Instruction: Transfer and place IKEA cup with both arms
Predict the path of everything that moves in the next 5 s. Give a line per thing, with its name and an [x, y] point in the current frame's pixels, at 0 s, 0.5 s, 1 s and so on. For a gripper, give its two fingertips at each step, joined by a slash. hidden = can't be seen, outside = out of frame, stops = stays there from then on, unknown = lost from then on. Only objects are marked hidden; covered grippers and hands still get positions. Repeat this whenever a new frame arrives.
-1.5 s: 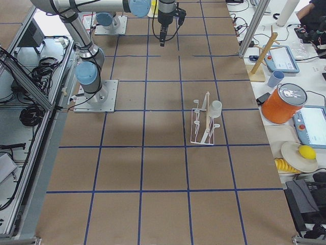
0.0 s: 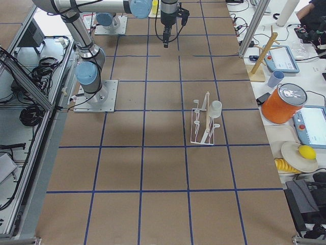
black two-finger gripper: [166, 47]/[166, 44] [185, 64]/[185, 60] [205, 80]/[204, 75] [215, 94]/[215, 89] [217, 106]/[216, 100] [217, 110]/[216, 103] [217, 112]/[216, 105] [217, 113]/[216, 106] [217, 112]/[216, 106] [217, 112]/[216, 105] [218, 110]/[217, 103]

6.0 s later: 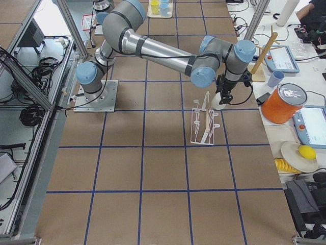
white plastic cup: [219, 101] [212, 77] [206, 53] hidden hidden hidden hidden hidden hidden hidden hidden
black two-finger gripper: [221, 104]/[219, 97] [215, 81]/[213, 74] [209, 58]/[207, 51] outside outside outside outside outside outside outside outside

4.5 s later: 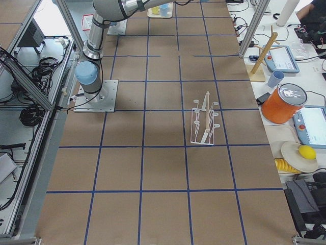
black two-finger gripper: outside outside outside outside outside [191, 42]/[188, 40] [199, 51]/[197, 48] [199, 56]/[197, 52] [181, 50]/[180, 47] [165, 46]/[165, 43] [167, 48]/[167, 44]

